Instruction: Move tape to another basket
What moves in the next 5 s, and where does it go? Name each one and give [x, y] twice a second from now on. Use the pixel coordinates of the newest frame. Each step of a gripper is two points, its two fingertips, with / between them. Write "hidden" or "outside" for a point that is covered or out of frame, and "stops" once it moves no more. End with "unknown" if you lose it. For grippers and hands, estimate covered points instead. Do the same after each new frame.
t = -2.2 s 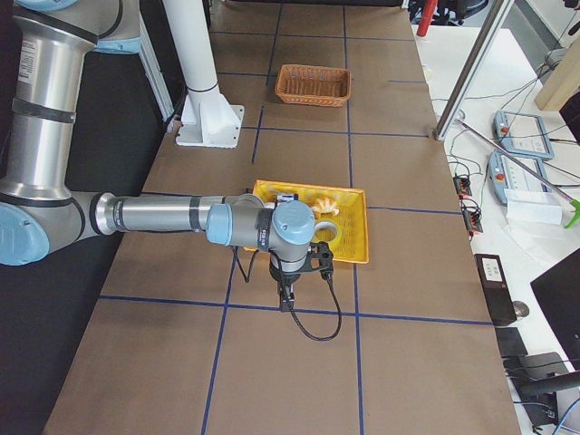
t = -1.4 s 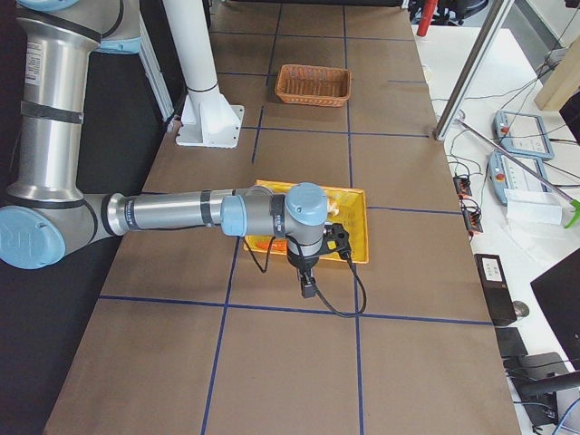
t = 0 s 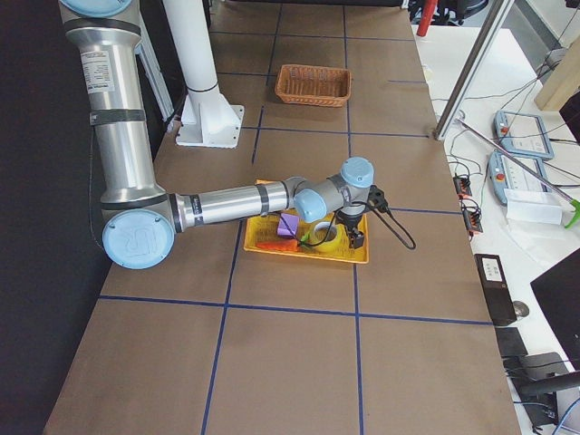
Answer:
yellow tape roll: [325, 236] [325, 236] [325, 236] [325, 236] [330, 236] [334, 236] [337, 223] [338, 187] [338, 151] [328, 124] [309, 104]
robot's left gripper: outside/[321, 0] outside/[321, 0] outside/[321, 0] outside/[321, 0] outside/[321, 0] outside/[321, 0] outside outside/[328, 0] [333, 10]/[331, 13] [327, 22]/[327, 17] [315, 26]/[317, 14]
robot's right gripper: [339, 224]/[352, 246] [332, 231]/[345, 252] [328, 233]/[340, 252] [325, 234]/[336, 252] [327, 242]/[332, 250] [334, 247]/[337, 251] [345, 230]/[347, 235] [348, 196]/[349, 201] [342, 163]/[342, 168] [327, 133]/[327, 139] [306, 114]/[307, 119]

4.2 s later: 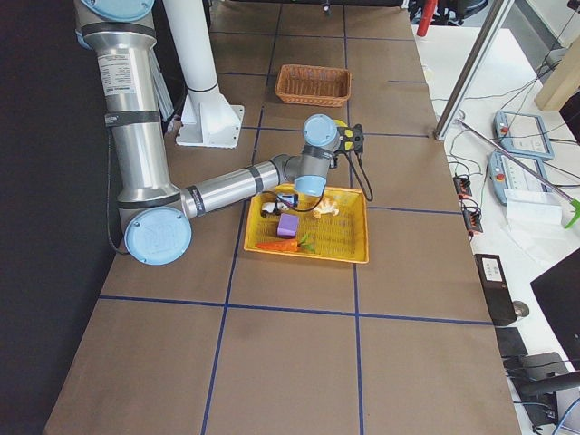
yellow tape roll: [338, 135] [320, 115] [301, 96] [290, 79] [285, 67] [281, 54] [277, 52] [274, 50] [271, 48] [270, 43] [275, 40]
robot's left gripper: [330, 19]/[329, 18] [322, 24]/[323, 16] [312, 28]/[313, 13] [298, 37]/[299, 17] [285, 43]/[288, 22] [285, 44]/[290, 21] [283, 44]/[288, 21] [277, 47]/[282, 24] [275, 44]/[278, 32] [275, 37]/[276, 32] [278, 31]/[280, 26]
robot's right gripper: [336, 149]/[336, 154] [318, 124]/[318, 129] [300, 107]/[301, 112] [293, 81]/[294, 86] [289, 68]/[290, 73] [284, 65]/[285, 70] [278, 63]/[279, 68] [278, 60]/[279, 65] [278, 58]/[278, 64] [276, 49]/[279, 73] [280, 53]/[283, 78]

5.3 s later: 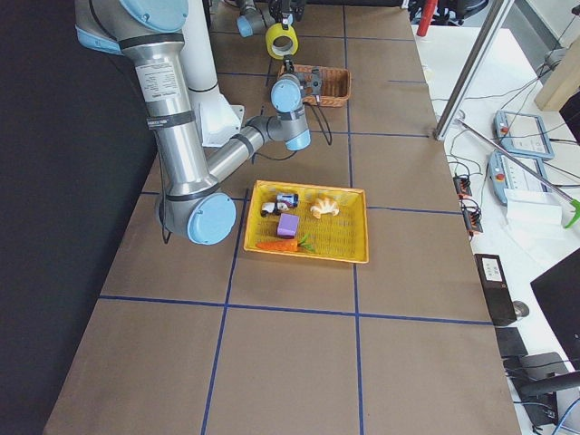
yellow tape roll: [282, 41] [297, 52] [312, 63] [317, 71] [318, 78] [320, 85] stops
robot's left gripper: [288, 34]/[289, 29] [305, 59]/[306, 56] [317, 71]/[318, 71] [320, 75]/[321, 77] [320, 84]/[320, 86] [323, 68]/[320, 78] [337, 27]/[330, 36] outside outside outside outside
robot's right gripper: [291, 64]/[294, 90] [323, 86]/[321, 112] [337, 123]/[337, 147] [341, 171]/[349, 193] [332, 204]/[345, 227] [317, 229]/[329, 255] [297, 253]/[307, 282] [292, 261]/[300, 291] stops

